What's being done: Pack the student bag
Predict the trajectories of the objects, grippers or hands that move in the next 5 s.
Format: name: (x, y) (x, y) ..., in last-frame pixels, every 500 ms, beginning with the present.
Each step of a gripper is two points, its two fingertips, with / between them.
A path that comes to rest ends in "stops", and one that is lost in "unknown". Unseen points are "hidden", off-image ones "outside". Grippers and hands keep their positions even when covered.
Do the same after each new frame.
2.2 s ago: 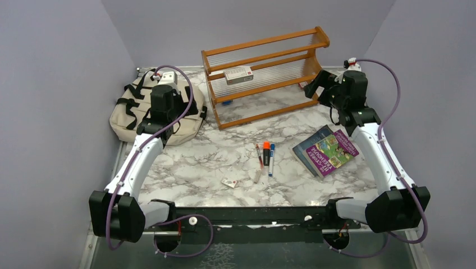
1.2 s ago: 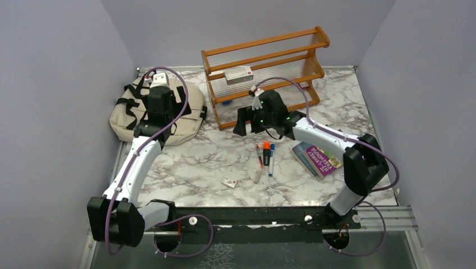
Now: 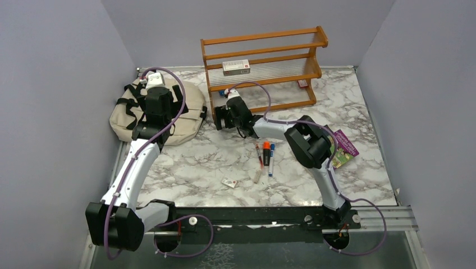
cream canvas backpack: (157, 108) (157, 108) (157, 108) (157, 108) (157, 108) (157, 108) (168, 106) (195, 104) (216, 101) (232, 97) (228, 106)
wooden shelf rack: (263, 72) (262, 66) (261, 62) stops
white rectangular box: (236, 68) (235, 58) (235, 52) (235, 52) (235, 52) (235, 52) (235, 52) (235, 52) hidden hidden (235, 52)
small blue block: (222, 93) (223, 81) (223, 74) (223, 74) (223, 74) (223, 74) (223, 74) hidden hidden hidden hidden
robot's left gripper: (158, 108)/(180, 101) (158, 109)/(180, 102) (186, 124)/(207, 123) (187, 123)/(206, 125) (188, 125)/(200, 128) (191, 126)/(191, 126) (204, 109)/(204, 109) (219, 101)/(219, 101) (222, 79)/(222, 79) (235, 73)/(235, 73) (223, 90)/(223, 90)
robot's right gripper: (216, 122)/(232, 117) (218, 106)/(233, 102) (232, 114)/(248, 110) (244, 132)/(259, 127) (247, 137)/(261, 132) (250, 138)/(266, 133) (254, 131)/(271, 130) (257, 124)/(274, 125) (253, 124)/(267, 120) (254, 123)/(268, 118) (259, 125)/(274, 120)

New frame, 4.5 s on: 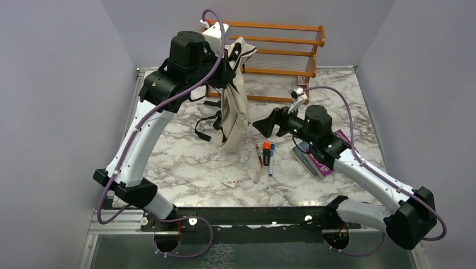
cream canvas backpack: (232, 97) (228, 106) (226, 108) (226, 107) (226, 107) (227, 107) (229, 107) (229, 106) (227, 102) (230, 92) (231, 93)
robot's left gripper: (235, 73)/(235, 73) (224, 90)/(224, 90) (204, 95)/(204, 95) (204, 88)/(204, 88) (210, 85)/(210, 85) (212, 86)/(212, 86) (214, 87)/(214, 87) (210, 83)/(219, 88) (196, 73)/(215, 83) (191, 77)/(211, 85) (199, 76)/(217, 83)
robot's right gripper: (254, 123)/(268, 118) (259, 124)/(274, 120) (255, 127)/(269, 123) (254, 107)/(268, 104) (248, 88)/(256, 72) (242, 76)/(248, 56) (239, 74)/(239, 65) (240, 72)/(241, 72) (240, 64)/(240, 64) (250, 63)/(251, 63) (252, 70)/(252, 70)

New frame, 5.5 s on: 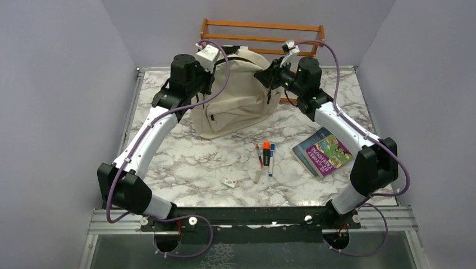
cream canvas backpack: (234, 93) (235, 95) (235, 96) (236, 96) (236, 96) (236, 96) (236, 96) (238, 96) (242, 97) (244, 99) (237, 92)
robot's right gripper: (254, 75)/(256, 74) (269, 86)/(277, 85) (266, 109)/(276, 108) (266, 109)/(276, 107) (266, 107)/(271, 106) (266, 105)/(267, 105) (274, 102)/(274, 102) (276, 96)/(276, 96) (274, 87)/(274, 87) (267, 84)/(267, 84) (267, 78)/(267, 78)

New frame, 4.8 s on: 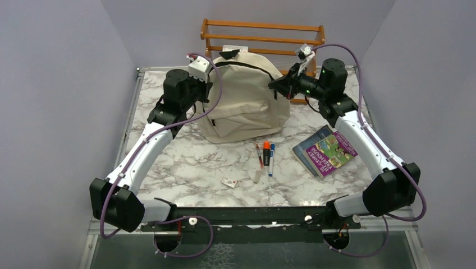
cream canvas backpack: (241, 97) (231, 84) (234, 94) (236, 98) (236, 98) (235, 99) (235, 99) (230, 99) (221, 101) (217, 108) (219, 111)
robot's left gripper: (212, 82)/(212, 82) (210, 70)/(210, 70) (198, 79)/(217, 87) (215, 81)/(224, 89) (221, 85)/(221, 85) (219, 87)/(219, 87) (222, 89)/(222, 89) (219, 79)/(219, 79) (202, 63)/(202, 63) (210, 67)/(211, 67) (192, 75)/(206, 81)
robot's right gripper: (269, 84)/(269, 84) (266, 81)/(266, 81) (269, 102)/(269, 102) (269, 106)/(270, 105) (274, 103)/(284, 95) (266, 79)/(278, 68) (255, 86)/(258, 73) (253, 92)/(253, 88) (234, 94)/(234, 94) (237, 103)/(237, 103) (240, 102)/(240, 102)

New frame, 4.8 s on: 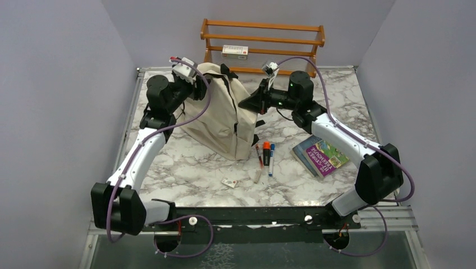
robot's left gripper: (198, 72)/(210, 79) (194, 92)/(207, 96) (225, 121)/(231, 129) (233, 125)/(238, 134) (238, 123)/(242, 129) (240, 121)/(240, 121) (239, 121)/(239, 121) (239, 113)/(239, 113) stops
robot's right gripper: (239, 104)/(240, 104) (241, 100)/(241, 100) (241, 100)/(241, 100) (241, 100)/(241, 100) (241, 101)/(241, 101) (241, 101)/(241, 101) (241, 102)/(242, 102) (242, 101)/(242, 101) (250, 105)/(255, 97) (243, 123)/(250, 109) (235, 124)/(242, 109)

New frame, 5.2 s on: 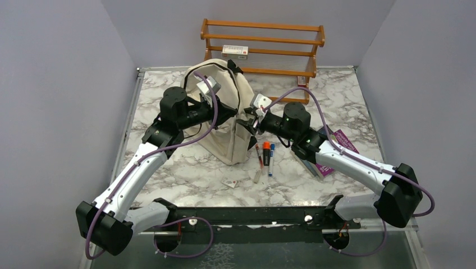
robot's left gripper: (237, 111)/(237, 111) (235, 107)/(235, 107) (235, 102)/(235, 102) (235, 102)/(235, 102) (235, 102)/(235, 102) (236, 101)/(236, 101) (235, 103)/(235, 103) (235, 117)/(235, 117) (231, 125)/(234, 129) (225, 121)/(236, 133) (231, 121)/(237, 126)
robot's right gripper: (236, 120)/(241, 111) (237, 117)/(239, 114) (240, 122)/(246, 111) (243, 121)/(252, 112) (245, 121)/(256, 114) (250, 124)/(262, 117) (246, 126)/(251, 124) (248, 123)/(248, 123) stops

